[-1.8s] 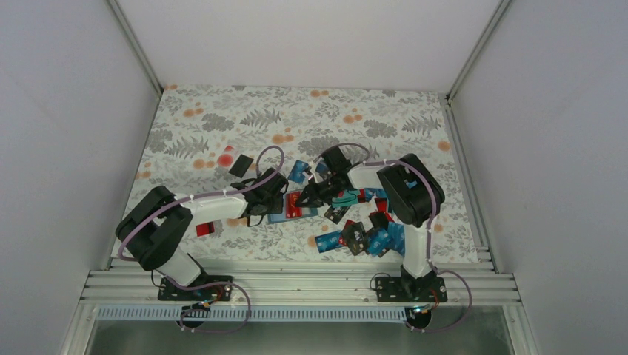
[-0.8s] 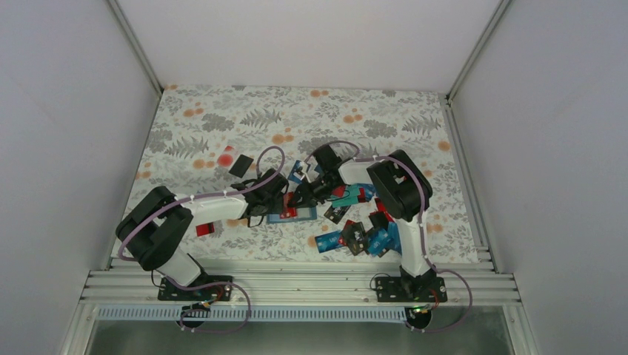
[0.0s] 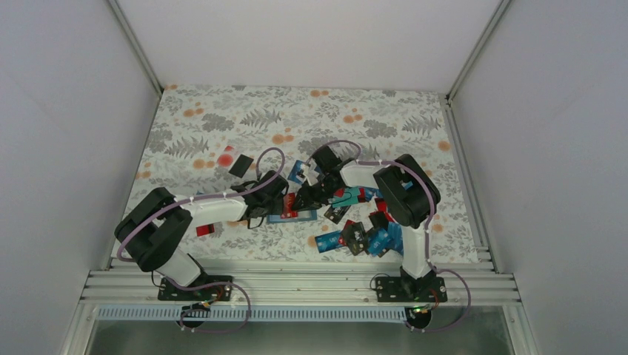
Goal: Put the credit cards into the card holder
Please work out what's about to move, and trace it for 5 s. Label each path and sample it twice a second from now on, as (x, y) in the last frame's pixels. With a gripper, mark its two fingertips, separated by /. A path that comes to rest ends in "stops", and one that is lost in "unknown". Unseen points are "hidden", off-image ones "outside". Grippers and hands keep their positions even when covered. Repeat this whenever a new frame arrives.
robot's left gripper: (273, 203)/(274, 203) (272, 206)/(272, 206) (267, 211)/(268, 211) (267, 214)/(267, 214) (268, 212)/(269, 212) (269, 211)/(270, 211) (273, 209)/(273, 209) (272, 211)/(272, 211) (280, 205)/(286, 205) (288, 204)/(296, 204) (283, 204)/(296, 204)
robot's right gripper: (292, 210)/(296, 210) (289, 213)/(290, 213) (285, 213)/(292, 213) (295, 210)/(302, 209) (301, 204)/(310, 202) (309, 204)/(310, 203) (304, 208)/(307, 208) (301, 208)/(306, 206) (299, 202)/(305, 200) (303, 201)/(306, 200) (304, 205)/(306, 205)

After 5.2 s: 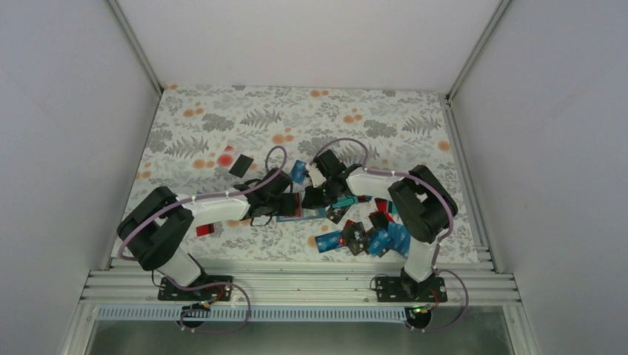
robot's left gripper: (281, 205)/(297, 205) (285, 204)/(302, 204) (289, 200)/(304, 199) (290, 199)/(302, 199) (296, 197)/(307, 197) (309, 192)/(320, 193) (318, 198)/(328, 199) (322, 195)/(333, 197) (319, 195)/(330, 199) (315, 199)/(326, 204) (314, 201)/(325, 205)
robot's right gripper: (303, 205)/(305, 205) (303, 205)/(305, 205) (303, 206)/(304, 206) (303, 206)/(304, 206) (309, 201)/(313, 201) (321, 195)/(325, 195) (340, 183)/(346, 184) (348, 202)/(360, 204) (345, 225)/(366, 227) (346, 236)/(371, 235) (344, 237)/(361, 236)

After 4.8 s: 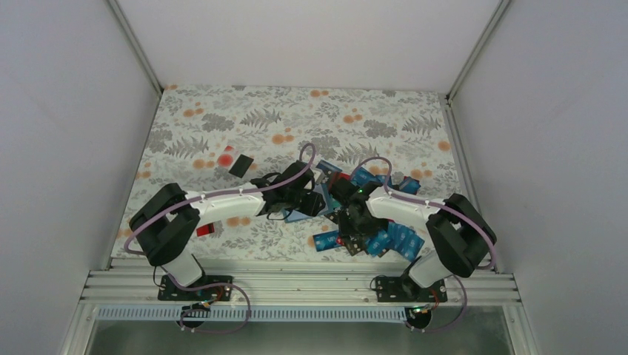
black credit card: (353, 233) (352, 234) (351, 234) (350, 235) (346, 235) (343, 234) (339, 221) (334, 208) (330, 204) (328, 204) (314, 206)
robot's left gripper: (314, 201)/(325, 205) (314, 198)/(325, 202) (312, 194)/(324, 197) (312, 195)/(323, 198) (311, 196)/(322, 200) (309, 196)/(320, 199) (318, 198)/(328, 200) (320, 198)/(330, 198) (320, 196)/(327, 195) (326, 196)/(327, 196) (318, 196)/(318, 196)
robot's right gripper: (345, 237)/(362, 236) (342, 234)/(359, 233) (337, 229)/(359, 228) (339, 237)/(359, 235) (336, 238)/(353, 235) (335, 232)/(352, 231) (329, 210)/(345, 210) (329, 205)/(345, 206) (324, 204)/(339, 204) (324, 204)/(339, 203) (318, 197)/(343, 197)

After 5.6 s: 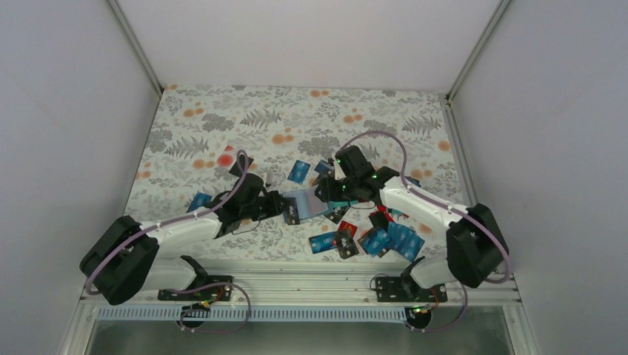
black credit card: (291, 211) (296, 209) (301, 208) (304, 207) (306, 205) (308, 203) (311, 202) (315, 201) stops
robot's left gripper: (288, 202)/(288, 202) (294, 201)/(294, 200) (299, 200)/(299, 199) (301, 200)/(301, 200) (304, 196)/(304, 196) (304, 195)/(304, 195) (307, 195)/(307, 195) (311, 193)/(311, 193) (312, 192)/(312, 192) (315, 191)/(315, 191) (305, 195)/(313, 193)

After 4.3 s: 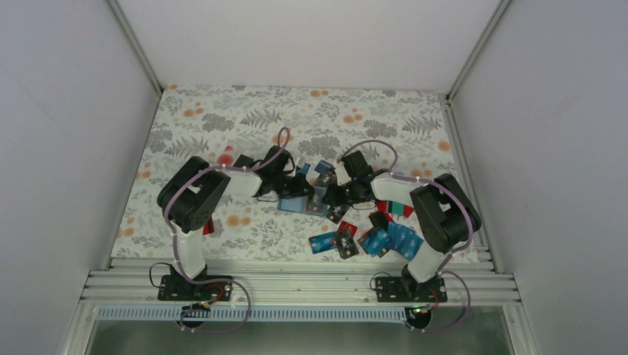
blue credit card: (323, 242) (323, 242) (323, 242) (323, 242) (323, 242) (323, 242) (323, 242) (323, 242) (323, 242) (320, 245) (307, 259)
black credit card: (345, 245) (345, 245) (345, 245) (345, 245) (345, 245) (345, 245) (344, 245) (341, 243) (339, 241) (336, 244) (322, 257)
red credit card: (344, 234) (344, 234) (344, 234) (344, 234) (344, 234) (344, 234) (343, 234) (338, 232) (335, 231) (332, 234) (318, 246)
blue credit card: (377, 242) (377, 242) (377, 242) (377, 242) (377, 242) (376, 243) (374, 245) (367, 237) (357, 228) stops
robot's left gripper: (314, 192)/(314, 192) (311, 193)/(314, 192) (301, 191)/(314, 190) (295, 188)/(312, 190) (289, 192)/(305, 196) (290, 192)/(306, 196) (290, 194)/(305, 198) (290, 194)/(306, 198) (307, 196)/(320, 202) (314, 206)/(325, 214) (303, 210)/(314, 218)
robot's right gripper: (323, 201)/(328, 200) (323, 200)/(328, 200) (328, 193)/(342, 193) (338, 202)/(366, 208) (359, 221)/(387, 235) (367, 230)/(392, 247) (373, 238)/(388, 248) (369, 232)/(381, 239) (356, 221)/(365, 226) (330, 225)/(340, 229) (311, 241)/(321, 243)

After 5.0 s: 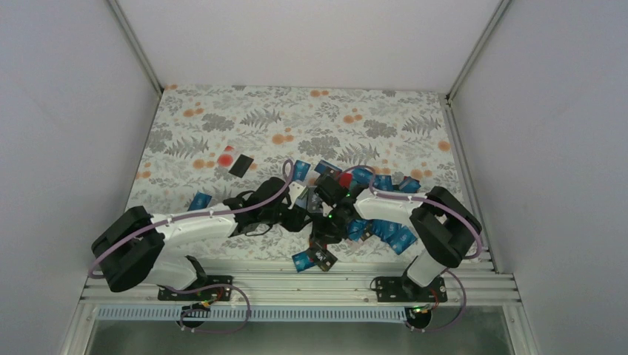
blue credit card: (306, 260) (306, 260) (306, 260) (305, 260) (303, 260) (301, 253) (286, 239) (283, 208) (293, 165) (297, 147) (299, 141)
black credit card: (322, 257) (322, 257) (322, 257) (322, 257) (321, 258) (323, 255) (330, 251) stops
red credit card: (318, 246) (318, 246) (318, 246) (318, 246) (318, 246) (319, 244) (325, 240) stops
robot's left gripper: (302, 210)/(313, 218) (294, 221)/(305, 229) (284, 256)/(296, 259) (284, 269)/(298, 267) (298, 269)/(310, 266) (306, 257)/(306, 256) (294, 246)/(294, 245) (278, 220)/(279, 220) (290, 176)/(290, 176) (295, 161)/(295, 161) (299, 154)/(299, 154)
robot's right gripper: (311, 241)/(320, 243) (312, 235)/(322, 236) (316, 241)/(325, 240) (317, 249)/(325, 248) (317, 248)/(325, 247) (319, 243)/(328, 242) (325, 209)/(338, 210) (315, 202)/(335, 200) (306, 184)/(316, 185) (311, 155)/(313, 161) (308, 140)/(308, 143)

